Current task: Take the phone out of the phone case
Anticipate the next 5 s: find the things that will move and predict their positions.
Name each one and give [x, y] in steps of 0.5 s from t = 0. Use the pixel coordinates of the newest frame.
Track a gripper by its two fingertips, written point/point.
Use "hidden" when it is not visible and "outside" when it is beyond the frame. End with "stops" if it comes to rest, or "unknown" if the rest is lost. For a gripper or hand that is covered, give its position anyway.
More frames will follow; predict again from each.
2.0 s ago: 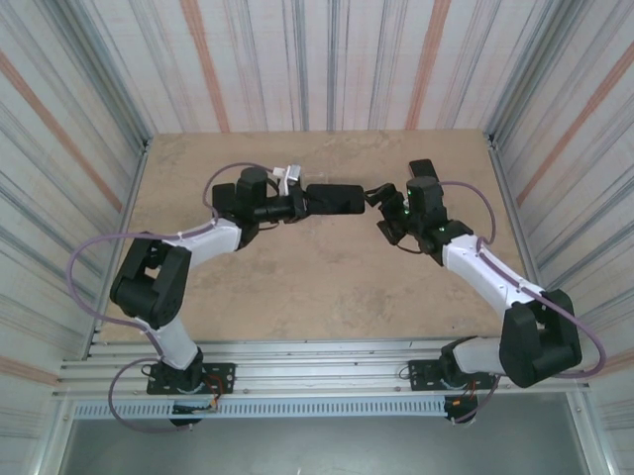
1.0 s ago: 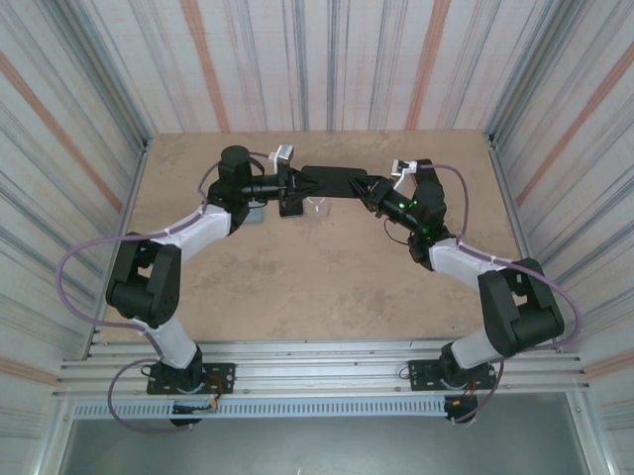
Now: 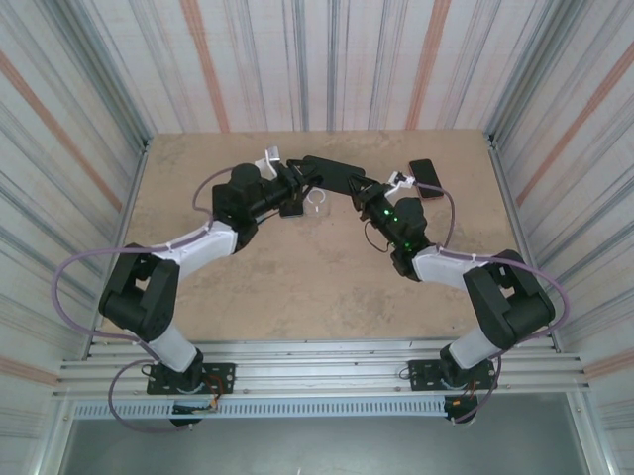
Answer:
purple-edged phone with black screen: [332, 175] [330, 171] [328, 166] [322, 158] [321, 158] [323, 157] [329, 153] [332, 147] [325, 149] [319, 155] [315, 165]
black phone case: [332, 175] [330, 171] [328, 166] [322, 158] [321, 158] [323, 158] [329, 154] [332, 148] [325, 150] [319, 155] [315, 165]
robot's left gripper: [318, 176]/[320, 164] [319, 172]/[320, 165] [317, 159]/[317, 157] [311, 152]/[311, 150] [311, 152]/[311, 150] [312, 150]/[312, 147] [316, 149]/[316, 146] [320, 140]/[319, 138] [311, 132]/[311, 131] [317, 142]/[318, 142] [312, 162]/[312, 163]
robot's right gripper: [348, 174]/[348, 176] [348, 175]/[348, 177] [351, 173]/[351, 180] [346, 178]/[347, 184] [341, 181]/[342, 183] [341, 178]/[341, 180] [344, 188]/[345, 188] [349, 192]/[353, 195] [364, 169]/[370, 173] [351, 169]/[354, 169] [339, 207]/[341, 197]

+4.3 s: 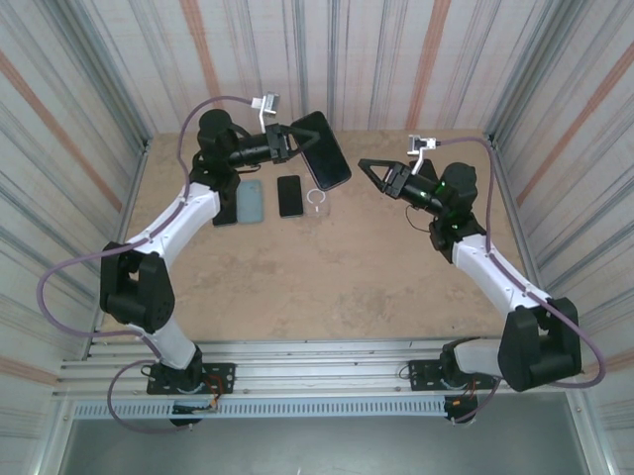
purple-edged phone with black screen: [321, 150] [317, 161] [313, 171] [309, 181] [309, 183] [309, 187] [308, 189] [310, 188] [312, 175] [313, 158] [313, 147]
black phone case: [321, 151] [317, 161] [313, 171] [309, 181] [309, 183] [309, 187] [308, 189] [310, 189] [312, 176] [313, 159] [313, 148]
robot's left gripper: [317, 136]/[317, 136] [316, 158]/[316, 159] [310, 166]/[310, 167] [309, 168]/[309, 169] [310, 170]/[310, 171] [310, 174]/[310, 175] [311, 175]/[311, 176] [314, 175]/[313, 176] [318, 167]/[317, 168] [313, 142]/[313, 141] [307, 133]/[307, 131]
robot's right gripper: [360, 163]/[364, 165] [346, 189]/[348, 183] [332, 218]/[334, 208] [327, 220]/[328, 213] [326, 217]/[326, 213] [325, 224]/[325, 222] [324, 225]/[324, 222] [324, 219]/[324, 213] [321, 210]/[324, 199] [323, 186]/[329, 185] [328, 167]/[329, 174]

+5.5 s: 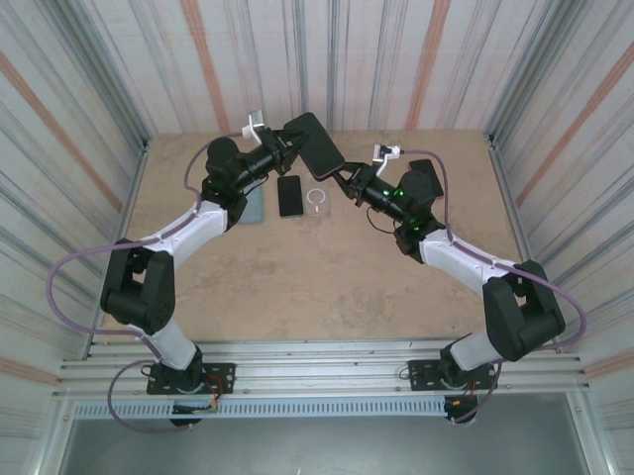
purple-edged phone with black screen: [315, 146] [322, 143] [329, 139] [335, 136] [337, 133] [335, 132] [336, 132] [336, 133] [334, 132] [334, 129] [334, 125]
black phone case: [315, 147] [322, 144] [330, 141] [336, 138] [338, 135] [335, 135] [336, 135] [336, 137] [334, 136] stops
robot's left gripper: [309, 133]/[308, 131] [311, 140]/[311, 133] [315, 154]/[316, 135] [321, 173]/[324, 154] [328, 165]/[328, 150] [333, 161]/[333, 146] [333, 160]/[333, 145] [330, 153]/[328, 141] [332, 142]/[332, 139] [331, 142]/[331, 139] [334, 135]/[334, 133]
robot's right gripper: [328, 164]/[328, 166] [328, 161]/[328, 162] [333, 157]/[333, 158] [343, 152]/[344, 153] [340, 152]/[341, 153] [339, 152]/[339, 153] stops

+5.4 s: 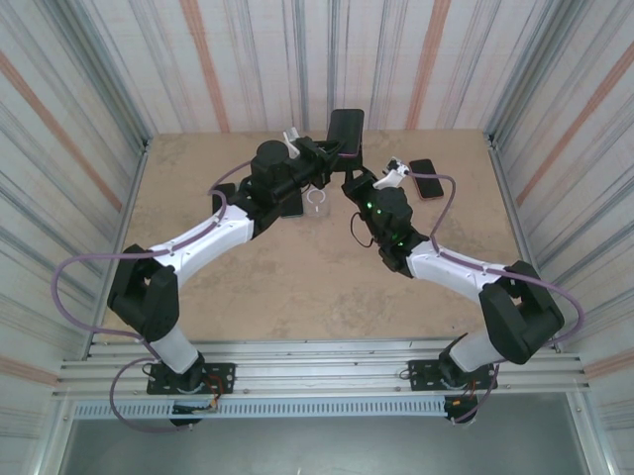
purple-edged phone with black screen: [345, 133] [349, 125] [348, 140] [346, 161] [345, 181] [350, 181] [351, 183] [354, 186] [354, 190] stops
black phone case: [345, 141] [349, 132] [360, 140] [373, 152] [386, 163] [388, 178] [385, 184] [385, 186] stops
robot's left gripper: [341, 143]/[341, 140] [349, 135]/[349, 133] [341, 140]/[341, 138] [338, 157]/[339, 155] [345, 188]/[346, 186] [351, 187]/[352, 186] [351, 189]/[352, 187] [354, 194]/[356, 189] [350, 209]/[355, 198] [346, 214]/[353, 199] [343, 202]/[351, 185]
robot's right gripper: [350, 160]/[352, 161] [344, 152]/[345, 153] [364, 162]/[366, 163] [382, 165]/[383, 166] [389, 180]/[391, 181] [392, 191]/[393, 192] [388, 197]/[389, 199] [388, 199]/[389, 201] [388, 201]/[389, 203] [386, 208]/[387, 210] [385, 199]/[386, 201]

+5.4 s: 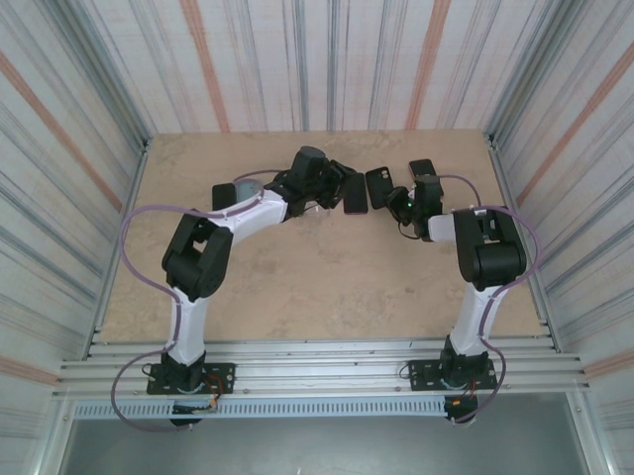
phone in pink case: [426, 179] [426, 179] [426, 179] [426, 179] [426, 179] [426, 181] [426, 184] [427, 188] [422, 192] [391, 213] [389, 215]
robot's left gripper: [344, 191]/[353, 172] [339, 188]/[349, 167] [341, 185]/[356, 158] [336, 186]/[350, 160] [335, 190]/[349, 163] [334, 188]/[347, 162] [336, 187]/[348, 161] [338, 185]/[350, 159] [343, 186]/[354, 161] [360, 184]/[375, 164] [355, 193]/[371, 174]
robot's right gripper: [381, 194]/[387, 202] [385, 196]/[397, 208] [408, 185]/[436, 195] [416, 186]/[446, 186] [414, 185]/[443, 181] [414, 189]/[440, 185] [417, 189]/[438, 185] [416, 193]/[438, 191] [416, 197]/[437, 198] [407, 192]/[419, 195] [395, 203]/[420, 207]

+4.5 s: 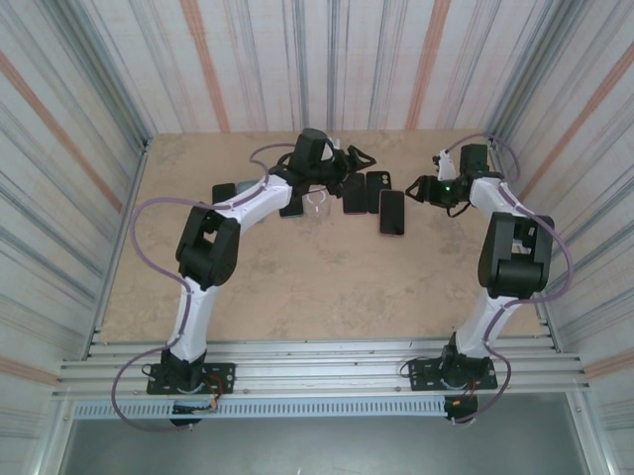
phone in pink case: [391, 213] [389, 215] [390, 215] [390, 216] [391, 216] [412, 207] [415, 197] [397, 195] [386, 195] stops
robot's left gripper: [359, 183]/[373, 162] [356, 193]/[373, 174] [341, 192]/[356, 172] [337, 195]/[352, 174] [337, 193]/[352, 172] [337, 193]/[351, 173] [337, 192]/[352, 172] [361, 177]/[377, 168] [371, 177]/[378, 175] [376, 176]/[378, 176] [373, 172]/[375, 171]
robot's right gripper: [406, 193]/[422, 197] [397, 203]/[421, 206] [376, 208]/[407, 213] [376, 214]/[404, 219] [379, 218]/[402, 222] [397, 204]/[421, 212] [407, 207]/[432, 211] [378, 202]/[401, 199] [373, 202]/[395, 199] stops

